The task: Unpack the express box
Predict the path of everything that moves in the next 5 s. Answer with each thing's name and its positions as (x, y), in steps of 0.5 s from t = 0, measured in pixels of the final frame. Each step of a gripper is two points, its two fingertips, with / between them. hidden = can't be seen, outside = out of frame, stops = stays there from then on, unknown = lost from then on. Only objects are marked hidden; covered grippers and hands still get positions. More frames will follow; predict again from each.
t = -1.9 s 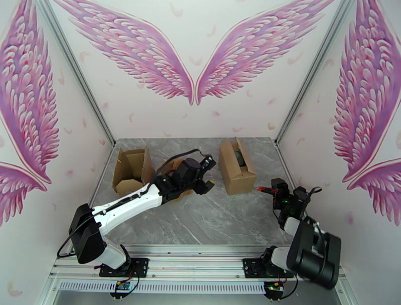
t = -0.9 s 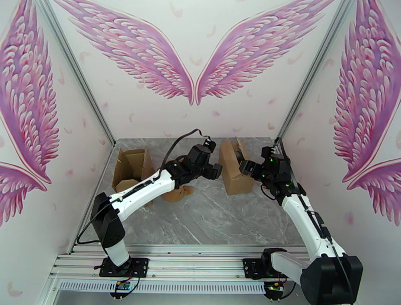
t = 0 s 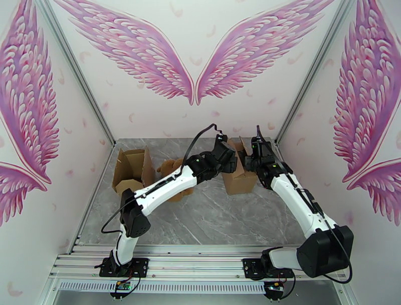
cardboard box with white label: (238, 167) (238, 167) (238, 167) (236, 167) (232, 168) (230, 169) (226, 170) (221, 171) (219, 172) stops
white and grey plush toy: (239, 164) hidden hidden hidden hidden hidden (227, 165) (223, 165) (221, 167) (222, 170) (221, 172)
left gripper: (216, 163)/(234, 164) (221, 162)/(235, 164) (227, 161)/(235, 164) (227, 161)/(234, 164) (226, 160)/(231, 163) (222, 160)/(226, 162) (215, 160)/(219, 162) (209, 161)/(212, 162) (208, 163)/(211, 164) (210, 166)/(213, 168) (210, 168)/(213, 170)
right gripper: (241, 161)/(255, 159) (242, 160)/(251, 159) (242, 159)/(248, 158) (242, 158)/(246, 158) (241, 159)/(244, 158) (240, 159)/(243, 159) (238, 160)/(241, 160) (237, 158)/(245, 157) (232, 157)/(247, 155) (221, 163)/(235, 159) (217, 167)/(229, 161)

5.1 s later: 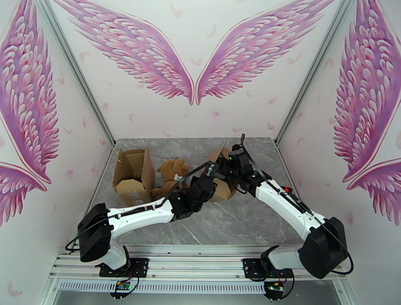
cardboard box with white label: (219, 174) (211, 173) (204, 172) (206, 168) (206, 169) (211, 176) (211, 173) (208, 172) (209, 169) (205, 169) (205, 169)
white and grey plush toy: (221, 172) hidden hidden (206, 163) (209, 164) hidden hidden hidden (214, 161) (214, 156) (219, 163)
left gripper: (211, 168)/(213, 170) (211, 168)/(213, 170) (209, 168)/(212, 170) (200, 166)/(202, 168) (199, 168)/(202, 169) (214, 176)/(216, 178) (213, 174)/(216, 176) (210, 173)/(212, 174) (200, 168)/(203, 169) (192, 164)/(194, 166) (190, 165)/(193, 166)
right gripper: (216, 168)/(227, 162) (211, 170)/(222, 163) (206, 171)/(217, 164) (207, 171)/(217, 163) (210, 171)/(219, 163) (211, 176)/(220, 168) (211, 174)/(219, 168) (212, 169)/(215, 166) (212, 164)/(216, 163) (213, 160)/(217, 158) (217, 164)/(222, 162)

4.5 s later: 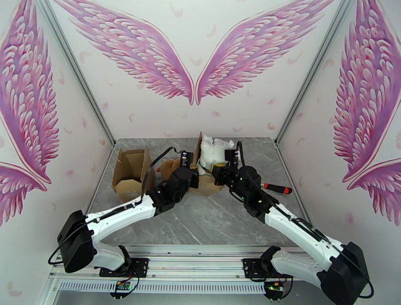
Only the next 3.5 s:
white and grey plush toy: (214, 156) (219, 163) (224, 171) (229, 179) (230, 180) (231, 180) (228, 175) (229, 175)
empty open cardboard box: (133, 176) (133, 176) (133, 176) (133, 176) (133, 176) (126, 175) (119, 174) (114, 171)
left gripper: (192, 164)/(194, 166) (190, 165)/(193, 166) (188, 165)/(191, 167) (186, 166)/(189, 167) (167, 167)/(190, 169) (135, 186)/(160, 188) (127, 176)/(152, 176) (120, 174)/(144, 173)
right gripper: (213, 160)/(217, 158) (217, 164)/(222, 162) (222, 168)/(227, 166) (226, 172)/(231, 170) (226, 168)/(244, 166) (236, 188)/(253, 184) (234, 176)/(255, 175) (236, 178)/(258, 176)

